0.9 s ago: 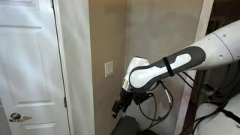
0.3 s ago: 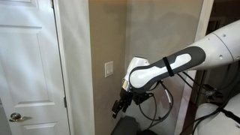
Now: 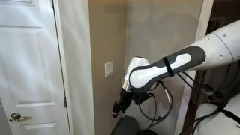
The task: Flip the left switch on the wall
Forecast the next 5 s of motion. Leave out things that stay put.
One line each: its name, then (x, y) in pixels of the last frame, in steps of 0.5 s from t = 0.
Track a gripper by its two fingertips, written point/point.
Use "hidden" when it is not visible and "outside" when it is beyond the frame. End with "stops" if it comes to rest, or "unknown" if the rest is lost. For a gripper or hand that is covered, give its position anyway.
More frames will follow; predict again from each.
gripper: (123, 113)/(115, 117) (121, 109)/(117, 112) (120, 98)/(120, 98) (117, 88)/(117, 88) (114, 81)/(114, 81) (114, 78)/(114, 78) (112, 75)/(112, 75) (111, 73)/(111, 73) stops

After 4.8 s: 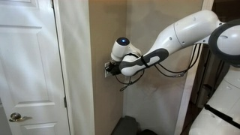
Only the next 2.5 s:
gripper: (111, 73)/(111, 73) (110, 73)/(110, 73) (109, 73)/(109, 73) (111, 78)/(111, 78) (115, 83)/(115, 83) (116, 84)/(115, 84)

